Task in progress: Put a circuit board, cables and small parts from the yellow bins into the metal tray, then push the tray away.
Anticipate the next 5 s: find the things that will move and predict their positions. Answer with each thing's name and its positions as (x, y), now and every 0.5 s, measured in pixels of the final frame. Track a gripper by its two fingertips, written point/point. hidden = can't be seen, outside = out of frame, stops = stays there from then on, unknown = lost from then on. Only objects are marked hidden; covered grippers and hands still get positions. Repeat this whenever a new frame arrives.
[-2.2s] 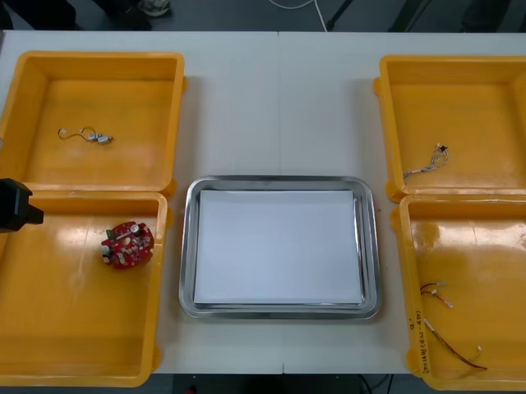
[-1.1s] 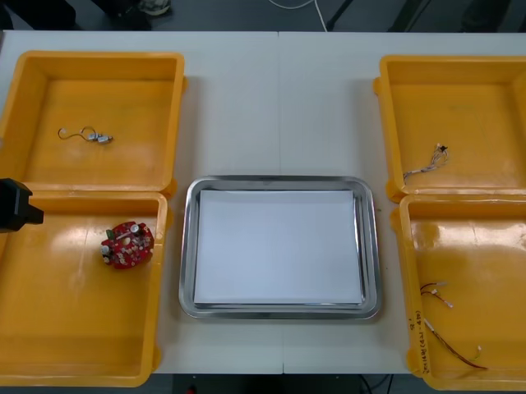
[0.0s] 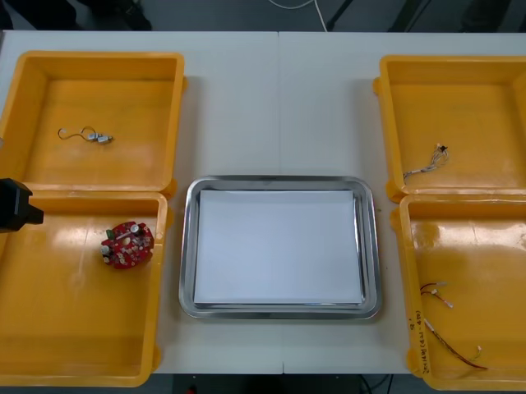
robot's left gripper: (41, 219)/(10, 223) (41, 219)/(10, 223) (41, 219)/(10, 223) (41, 219)/(10, 223) (41, 219)/(10, 223) (41, 219)/(10, 223) (50, 236)/(19, 239) (55, 239)/(24, 242) (74, 250)/(44, 252) (90, 258)/(60, 258) (104, 250)/(76, 249)
robot's right gripper: outside outside outside outside outside outside outside outside (521, 243)/outside (474, 261)/(500, 257) (471, 270)/(497, 265)

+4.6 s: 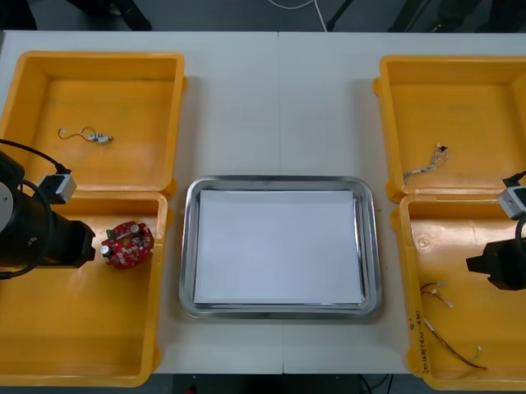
red circuit board: (127, 245) (127, 245) (127, 245) (127, 245) (127, 245) (126, 246) (125, 247) (119, 258) (107, 274) (94, 281) (88, 282)
robot's left gripper: (93, 256)/(63, 256) (107, 248)/(79, 249) (112, 246)/(85, 247) (117, 247)/(91, 247) (117, 246)/(95, 247) (110, 246)/(103, 246) (110, 246)/(103, 246) (107, 255)/(100, 255) (92, 274)/(85, 274) (74, 281)/(67, 281) (71, 283)/(64, 283)
robot's right gripper: (468, 265)/(493, 260) (470, 272)/(496, 267) (455, 284)/(480, 277) (448, 288)/(473, 278) (441, 295)/(465, 285) (437, 305)/(461, 294) (435, 307)/(459, 297) (430, 299)/(454, 289) (432, 298)/(453, 289) (444, 294)/(444, 294) (455, 303)/(456, 303)

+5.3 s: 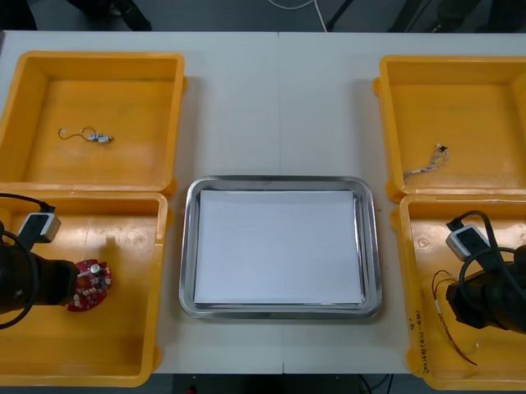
red, black and yellow cable: (450, 314) (463, 294) (477, 285) (487, 291) stops
robot's left gripper: (68, 285)/(61, 285) (73, 286)/(55, 286) (78, 285)/(49, 285) (67, 287)/(37, 288) (61, 268)/(30, 270) (75, 261)/(45, 269) (71, 261)/(41, 271) (73, 249)/(45, 260) (72, 263)/(44, 274) (81, 267)/(54, 278) (84, 269)/(57, 280)
robot's right gripper: (461, 291)/(461, 291) (493, 272)/(494, 271) (511, 265)/(512, 265) outside outside (522, 288)/outside outside outside outside outside (511, 246)/outside

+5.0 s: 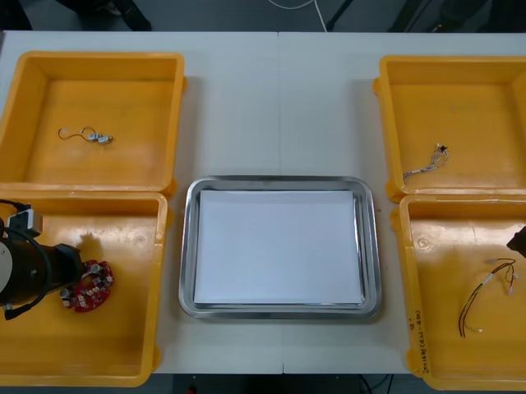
red circuit board: (87, 286) (85, 288) (85, 289) (78, 291) (68, 277) (76, 244) (103, 232) (141, 233) (167, 242) (186, 256) (205, 271)
red, black and yellow cable: (487, 292) (487, 292) (487, 292) (487, 292) (487, 292) (487, 292) (488, 293) (488, 295) (496, 291) (509, 284) (522, 276)
robot's left gripper: (84, 269)/(57, 280) (76, 277)/(71, 279) (75, 277)/(71, 279) (69, 279)/(65, 281) (59, 264)/(55, 265) (65, 222)/(61, 223) (100, 211)/(96, 211) (143, 212)/(139, 211) (174, 222)/(170, 221) (191, 239)/(187, 238) (205, 248)/(202, 247)
robot's right gripper: (511, 246)/outside (492, 248)/(515, 269) (484, 257)/(506, 278) (476, 264)/(498, 284) (473, 270)/(495, 290) (474, 273)/(496, 294) (472, 275)/(494, 296) (485, 286)/(487, 288) (488, 286)/(489, 287) (515, 267)/(516, 268) outside

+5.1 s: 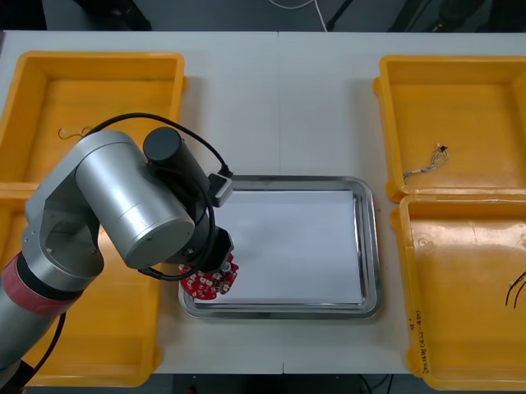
red circuit board: (209, 273) (216, 273) (223, 275) (225, 277) (227, 277) (231, 276) stops
red, black and yellow cable: (524, 275) (524, 235) (504, 210) (463, 212) (443, 218) (440, 219) (431, 219) (400, 222) (362, 227) (343, 253) (327, 268)
robot's left gripper: (209, 249)/(205, 248) (219, 252)/(215, 250) (224, 253)/(220, 251) (225, 255)/(222, 254) (228, 257)/(218, 253) (236, 258)/(212, 248) (212, 242)/(186, 235) (194, 188)/(166, 185) (145, 160)/(116, 162) (92, 140)/(62, 147) (69, 157)/(40, 167)
robot's right gripper: outside outside (501, 195)/(502, 195) (448, 205)/(449, 204) (436, 209)/(437, 208) (431, 210)/(433, 210) (431, 211)/(432, 210) (387, 213)/(388, 212) (350, 226)/(350, 225) (332, 253)/(332, 251) (315, 270)/(315, 268)

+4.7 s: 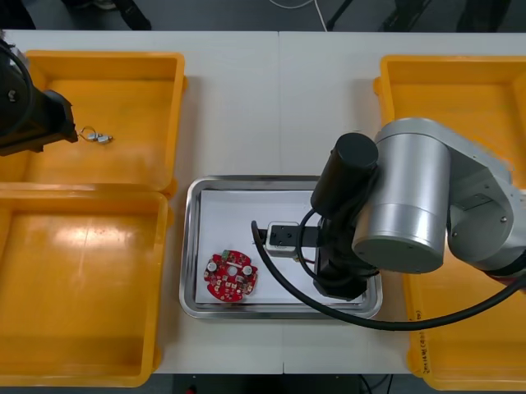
red, black and yellow cable: (332, 264) (324, 271) (319, 279) (317, 282) stops
robot's left gripper: (73, 138)/(43, 147) (68, 160)/(38, 171) (64, 145)/(35, 156) (66, 130)/(39, 142) (66, 122)/(40, 133) (70, 110)/(44, 120) (74, 109)/(49, 118) (76, 111)/(51, 120) (90, 114)/(66, 122) (98, 118)/(75, 126) (102, 117)/(79, 125)
robot's right gripper: (325, 267)/(325, 266) (314, 272)/(314, 271) (310, 279)/(310, 277) (308, 286)/(309, 273) (304, 289)/(306, 262) (310, 277)/(315, 249) (322, 224)/(333, 198) (346, 172)/(367, 155) (384, 137)/(412, 131) (429, 124)/(459, 124) (446, 128)/(476, 131)

